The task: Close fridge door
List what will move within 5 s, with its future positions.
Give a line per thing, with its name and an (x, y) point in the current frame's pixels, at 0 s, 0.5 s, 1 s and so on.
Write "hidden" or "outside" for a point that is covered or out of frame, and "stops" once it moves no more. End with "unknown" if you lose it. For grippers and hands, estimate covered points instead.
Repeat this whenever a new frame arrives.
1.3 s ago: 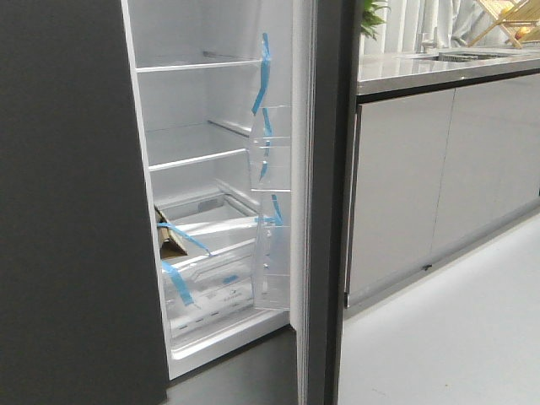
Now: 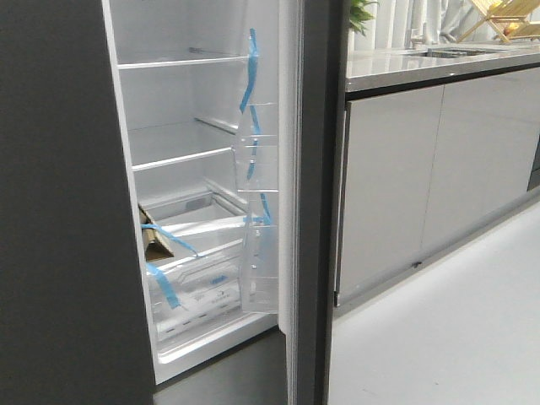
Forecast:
dark grey fridge door: (300, 192) (273, 197) (265, 200) (275, 202) (301, 202) (342, 202) (387, 202) (412, 202) (420, 202) stops

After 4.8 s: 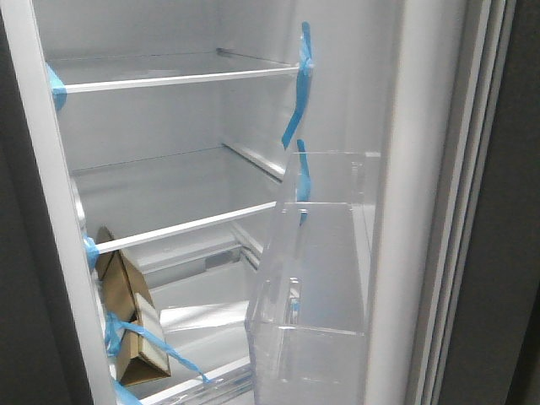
dark grey fridge door: (422, 202) (422, 202) (422, 202) (405, 202) (337, 201) (262, 198) (239, 197) (233, 196) stops

